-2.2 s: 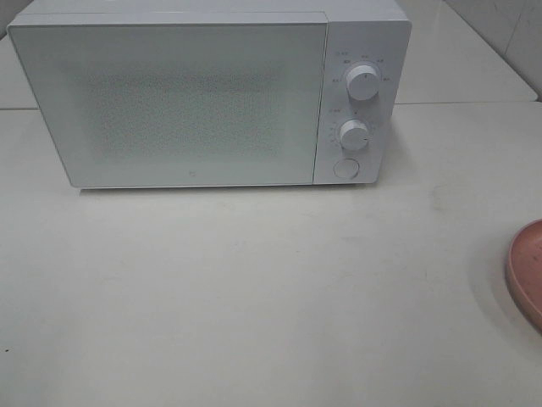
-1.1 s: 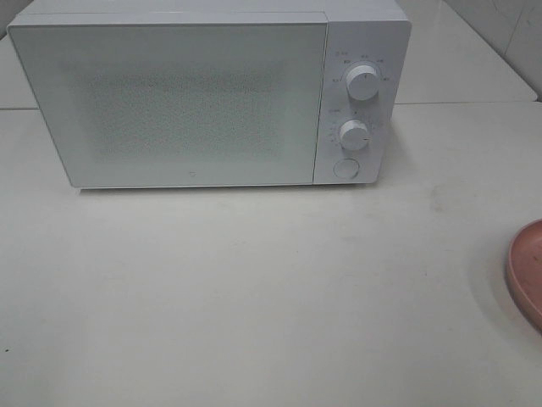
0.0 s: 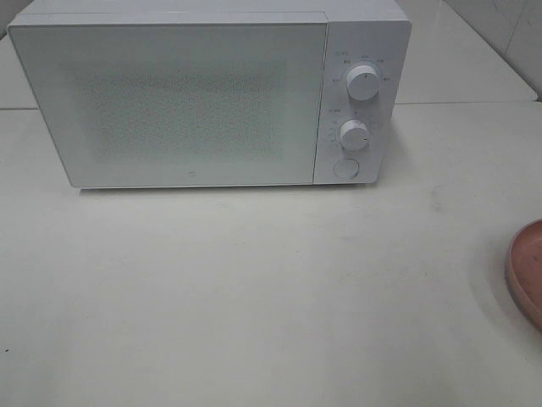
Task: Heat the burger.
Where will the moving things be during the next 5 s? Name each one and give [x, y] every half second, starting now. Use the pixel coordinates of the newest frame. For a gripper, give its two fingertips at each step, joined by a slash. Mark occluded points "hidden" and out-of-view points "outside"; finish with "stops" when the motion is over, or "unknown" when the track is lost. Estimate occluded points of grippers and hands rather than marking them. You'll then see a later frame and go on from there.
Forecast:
black robot gripper: outside outside outside [422, 113]/[427, 122] [391, 136]/[393, 151] [352, 172]/[359, 176] [350, 184]/[358, 186] [357, 187]/[364, 191] [364, 190]/[368, 196] [362, 195]/[366, 201] [361, 199]/[363, 207]

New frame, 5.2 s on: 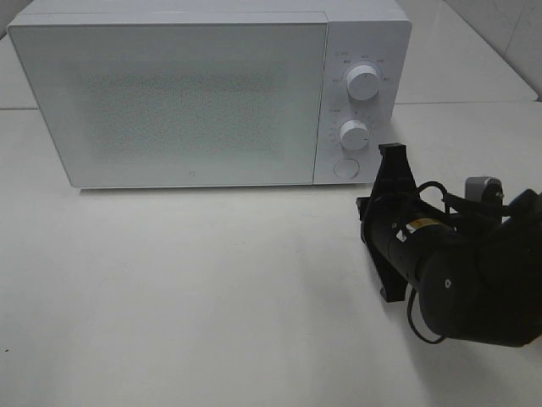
white microwave door: [180, 103] [180, 103] [180, 103] [180, 103] [180, 103] [179, 108] [170, 128] [146, 161] [99, 195] [93, 200] [93, 200]
black robot gripper: [361, 201]/[362, 209] [353, 188]/[355, 196] [347, 176]/[348, 184] [344, 171]/[346, 179] [342, 171]/[344, 178] [340, 166]/[342, 173] [340, 164]/[342, 171] [340, 163]/[342, 170] [340, 163]/[342, 170] [340, 161]/[342, 168] [343, 156]/[345, 164]

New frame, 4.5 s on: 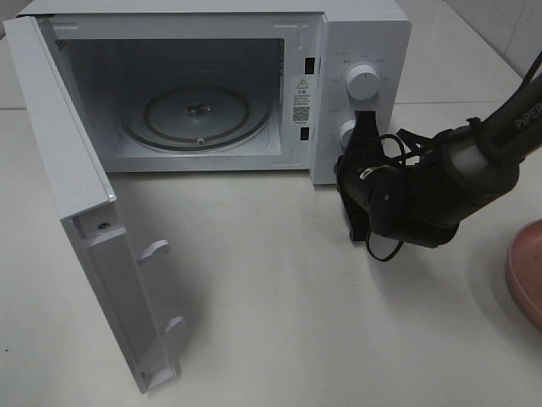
black robot gripper: [340, 161]/[342, 168] [343, 156]/[345, 164] [357, 166]/[359, 173] [361, 177]/[364, 184] [372, 183]/[376, 190] [403, 208]/[412, 213] [446, 262]/[463, 244] [474, 280]/[502, 256] [523, 270]/[540, 246] [510, 288]/[540, 265] [492, 303]/[537, 277]

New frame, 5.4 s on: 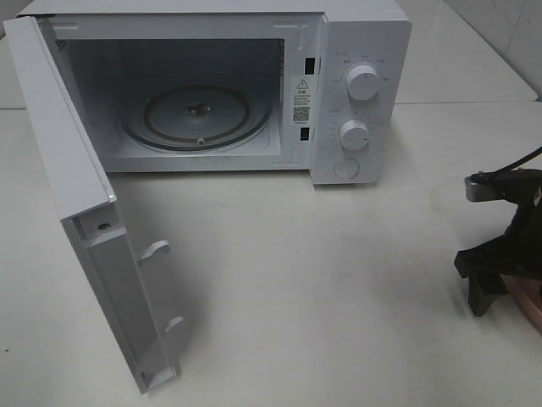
pink plate: [539, 273] [539, 273] [539, 273] [539, 273] hidden hidden hidden hidden [539, 253] [517, 244] [472, 226]
black robot gripper: [478, 315]/[534, 287] [501, 314]/[532, 291] [516, 310]/[529, 295] [519, 312]/[529, 297] [535, 305]/[540, 293] [540, 287]/[540, 276] [540, 284]/[540, 274] [538, 293]/[540, 281] [519, 302]/[525, 287] [493, 299]/[498, 284] [460, 284]/[464, 268]

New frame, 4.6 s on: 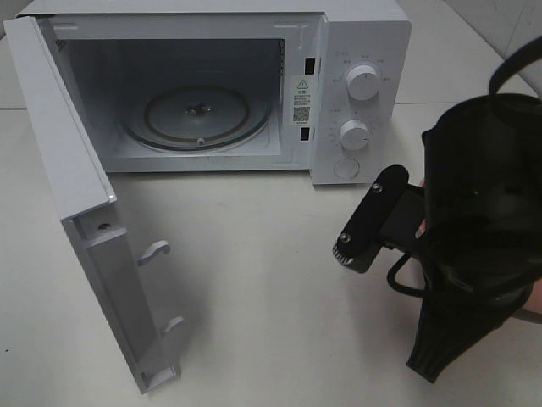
pink plate: [511, 242] [462, 222] [407, 209] [356, 208] [316, 200] [294, 187] [298, 178] [290, 179] [282, 184] [275, 188] [271, 186]
burger: hidden [486, 176] [419, 164] [362, 166] [318, 157] [290, 142] [292, 131] [279, 135] [271, 142] [264, 147] [260, 145]
black robot gripper: [488, 298]/[493, 283] [453, 280]/[457, 265] [409, 256]/[413, 239] [374, 232]/[376, 214] [345, 219]/[346, 200] [330, 200]/[330, 181] [339, 178]/[339, 159] [338, 167]/[336, 149] [336, 163]/[332, 146] [333, 159]/[328, 143] [328, 157]/[323, 141]

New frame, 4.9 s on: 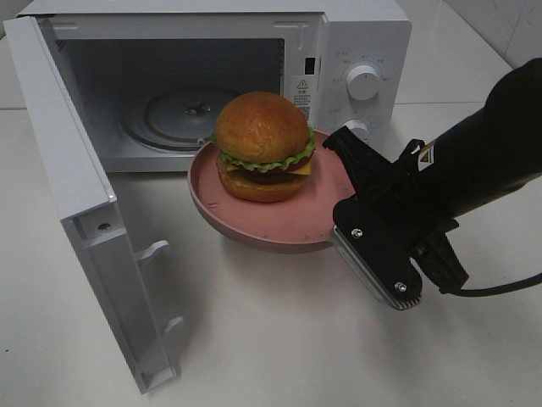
pink plate: [274, 187] [257, 180] [235, 169] [209, 156] [193, 140] [187, 131] [186, 112] [185, 109] [184, 115] stops
burger: [263, 147] [248, 141] [229, 131] [206, 120] [194, 103] [188, 95] [189, 78] [187, 74] [187, 79] stops
black robot gripper: [333, 159]/[328, 142] [308, 150]/[303, 135] [283, 135]/[279, 120] [254, 120]/[250, 104] [240, 103]/[235, 88] [225, 95]/[221, 81] [222, 79]/[218, 65] [219, 76]/[215, 63] [218, 82]/[214, 64] [222, 90]/[219, 60] [231, 100]/[230, 61]

